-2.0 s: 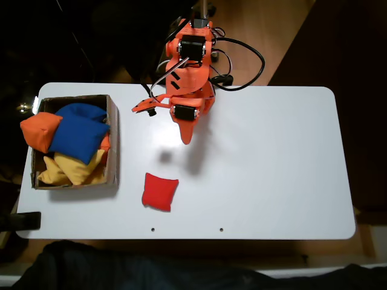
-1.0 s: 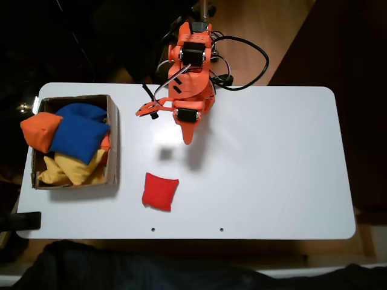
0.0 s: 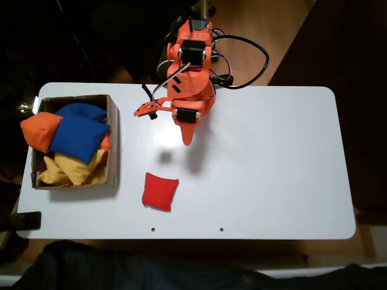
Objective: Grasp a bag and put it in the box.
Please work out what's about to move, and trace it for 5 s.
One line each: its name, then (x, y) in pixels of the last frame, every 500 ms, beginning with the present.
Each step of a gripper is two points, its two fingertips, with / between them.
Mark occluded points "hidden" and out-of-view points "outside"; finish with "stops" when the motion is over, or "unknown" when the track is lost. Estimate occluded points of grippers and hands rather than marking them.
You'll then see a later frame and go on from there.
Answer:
gripper: (188, 145)/(188, 145) (188, 147)/(188, 147) (186, 148)/(186, 148) (182, 151)/(182, 152) (175, 158)/(175, 158) (170, 166)/(170, 166) (162, 170)/(162, 170) (156, 178)/(156, 178) (156, 178)/(156, 178) (157, 178)/(157, 178) (156, 178)/(156, 181)

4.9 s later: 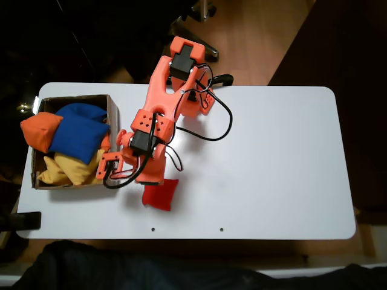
red bean bag: (160, 192) (160, 192) (160, 192) (160, 192) (160, 192) (160, 192) (163, 183) (164, 172) (164, 172) (159, 166) (142, 150)
gripper: (156, 178)/(156, 179) (157, 178)/(155, 193) (156, 178)/(151, 206) (158, 180)/(152, 208) (160, 180)/(154, 207) (161, 179)/(155, 206) (164, 176)/(162, 192) (166, 171)/(165, 176) (164, 172)/(164, 176) (161, 165)/(161, 169) (144, 146)/(143, 149)

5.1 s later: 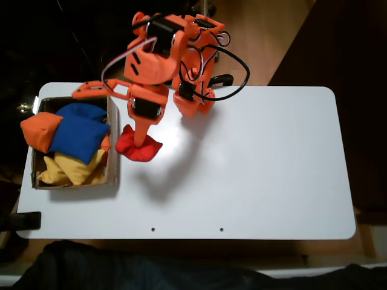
red bean bag: (138, 146) (128, 147) (135, 160) stops
gripper: (140, 141)/(138, 144) (107, 111)/(104, 112) (85, 100)/(79, 101) (128, 128)/(123, 137) (147, 136)/(147, 151) (151, 139)/(151, 159) (150, 135)/(149, 159) (154, 135)/(154, 160) (152, 138)/(151, 162) (159, 136)/(147, 159) (155, 142)/(138, 163)

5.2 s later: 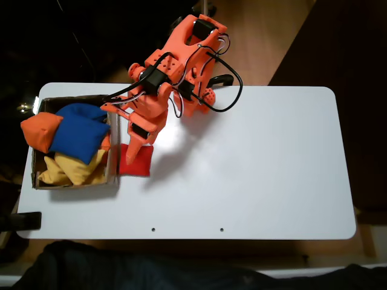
red bean bag: (135, 160) (135, 160) (135, 160) (135, 160) (135, 160) (135, 160) (135, 160) (135, 160) (141, 159) (147, 160) (151, 161)
gripper: (151, 145)/(131, 164) (149, 150)/(122, 164) (153, 152)/(124, 162) (153, 152)/(126, 160) (150, 151)/(123, 157) (149, 151)/(124, 157) (150, 151)/(124, 156) (148, 152)/(134, 154) (148, 151)/(143, 152) (157, 153)/(156, 153) (158, 156)/(158, 156)

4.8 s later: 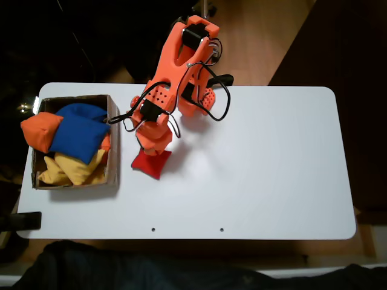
red bean bag: (151, 161) (151, 161) (151, 161) (151, 161) (151, 161) (151, 161) (151, 161) (151, 161) (155, 156) (158, 153) (157, 152)
gripper: (159, 155)/(158, 155) (158, 156)/(158, 156) (162, 152)/(138, 164) (165, 146)/(138, 166) (165, 142)/(140, 169) (163, 143)/(141, 172) (164, 142)/(146, 171) (163, 142)/(147, 168) (162, 143)/(149, 164) (161, 144)/(153, 157) (159, 146)/(156, 152)

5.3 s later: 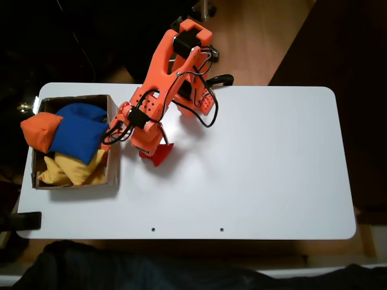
red bean bag: (156, 151) (154, 155) (144, 157) (123, 151) (87, 147) (68, 149) (53, 153) (49, 161) (52, 166) stops
gripper: (157, 148)/(154, 153) (156, 152)/(153, 157) (147, 155)/(143, 159) (125, 150)/(121, 152) (92, 146)/(87, 148) (54, 144)/(48, 146) (45, 149)/(39, 150) (43, 152)/(25, 156) (46, 151)/(18, 156) (51, 147)/(8, 154) (63, 141)/(9, 150)

